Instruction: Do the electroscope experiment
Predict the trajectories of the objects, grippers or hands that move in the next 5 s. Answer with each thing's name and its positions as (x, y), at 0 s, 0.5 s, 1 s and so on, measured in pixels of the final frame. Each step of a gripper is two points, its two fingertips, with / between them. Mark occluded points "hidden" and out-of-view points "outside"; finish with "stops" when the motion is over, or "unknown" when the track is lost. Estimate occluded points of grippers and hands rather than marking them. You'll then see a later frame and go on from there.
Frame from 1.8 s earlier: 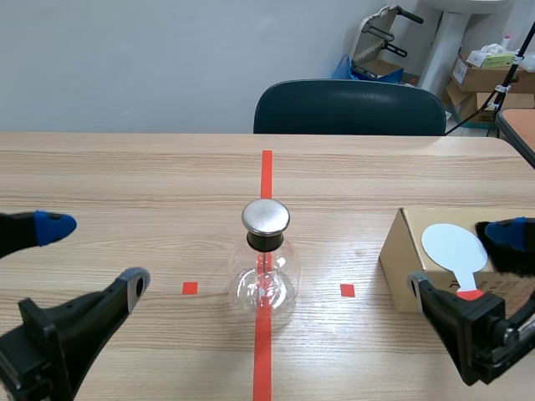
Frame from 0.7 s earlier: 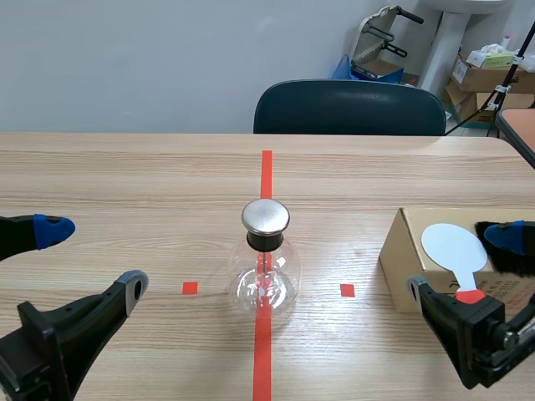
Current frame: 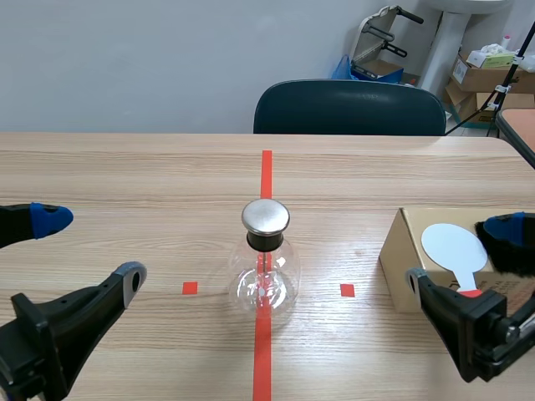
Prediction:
robot's left gripper: (77, 221)/(142, 267) (78, 220)/(143, 267) (99, 243)/(153, 320) (124, 265)/(157, 369) (141, 288)/outside (138, 285)/outside (138, 276)/(158, 399) stops
robot's right gripper: (413, 279)/(484, 234) (392, 341)/(448, 241) (440, 397)/(481, 313) (463, 342)/(506, 278) (446, 322)/(486, 259) (477, 293)/(478, 292) stops

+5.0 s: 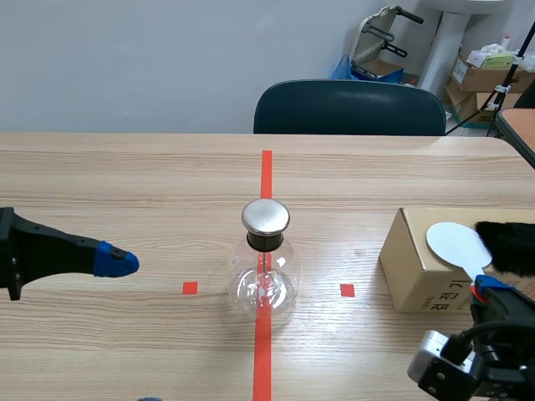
white plastic paddle: (463, 253) (463, 253) (463, 253) (458, 240) (438, 215) (408, 198) (378, 182) (373, 190) stops
robot's left gripper: (139, 275)/(158, 399) (139, 275)/(158, 399) (138, 276)/(158, 399) (134, 264)/(160, 379) (127, 263)/(135, 277) (152, 286)/(152, 286) (189, 305)/(189, 305) (207, 305)/(207, 305) stops
robot's right gripper: (478, 293)/(479, 292) (478, 293)/(479, 292) (478, 293)/(479, 292) (480, 289)/(481, 288) (432, 237)/(433, 236) (399, 223)/(400, 222) (381, 218)/(382, 217) (377, 223)/(377, 222) stops

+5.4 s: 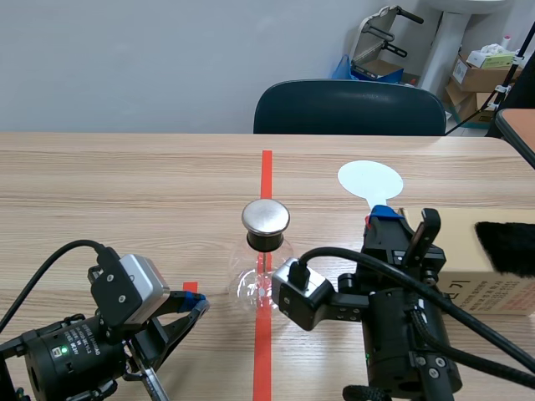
white plastic paddle: (372, 189) (372, 189) (372, 189) (365, 189) (328, 191) (291, 194) (261, 201) (287, 196) (360, 187) (351, 194) (283, 201)
robot's right gripper: (377, 222)/(377, 221) (377, 222)/(377, 221) (377, 222)/(377, 221) (377, 222)/(377, 221) (363, 221)/(363, 219) (301, 228)/(302, 227) (278, 236)/(278, 234) (301, 228)/(301, 227) (374, 224)/(374, 223) (359, 227)/(360, 225) (293, 237)/(293, 236)

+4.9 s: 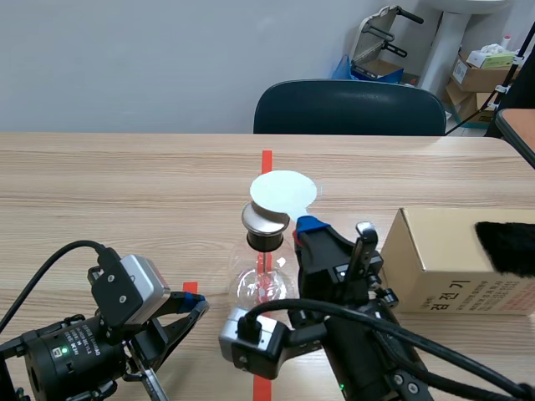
white plastic paddle: (288, 200) (262, 206) (303, 200) (368, 193) (380, 194) (380, 194) (380, 194) (399, 191) (465, 186) (526, 212) (533, 260)
robot's left gripper: (207, 306)/(207, 306) (207, 306)/(207, 306) (207, 306)/(207, 306) (207, 306)/(207, 306) (207, 306)/(207, 306) (207, 306)/(207, 306) (207, 306)/(207, 306) (207, 306)/(207, 306) (206, 308)/(206, 308) (186, 306)/(196, 324) (171, 298)/(184, 338)
robot's right gripper: (301, 234)/(302, 233) (280, 241)/(280, 240) (317, 231)/(317, 230) (384, 228)/(384, 227) (383, 228)/(384, 227) (383, 228)/(384, 227) (383, 228)/(384, 227) (385, 222)/(385, 221) (477, 245)/(478, 244) outside outside

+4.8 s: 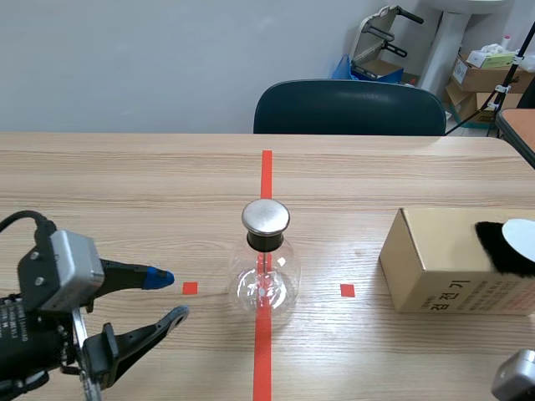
white plastic paddle: (533, 251) (533, 273) hidden hidden hidden hidden (513, 278) (533, 279) stops
robot's left gripper: (177, 287)/(188, 310) (156, 314)/(167, 373) (108, 299)/(110, 364) (74, 302)/(72, 370) (75, 306)/(73, 375) (73, 300)/(71, 370) (68, 289)/(65, 360) (67, 286)/(64, 357) (61, 277)/(59, 346) stops

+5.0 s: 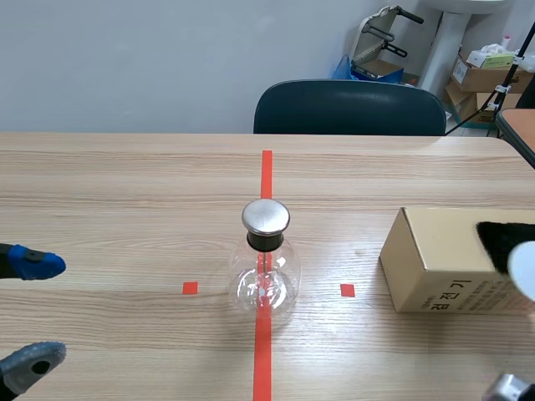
white plastic paddle: (533, 282) (533, 284) (533, 284) (533, 285) (533, 284) (533, 284) (533, 285) (533, 286) (533, 286) (533, 270) (533, 196)
robot's left gripper: (60, 276)/(58, 345) (60, 276)/(58, 345) (60, 276)/(58, 345) (60, 276)/(58, 345) (60, 276)/(58, 345) (60, 276)/(58, 345) (60, 276)/(58, 345) (60, 276)/(58, 345) (60, 276)/(58, 344) (54, 286)/(54, 286) (114, 267)/(114, 267)

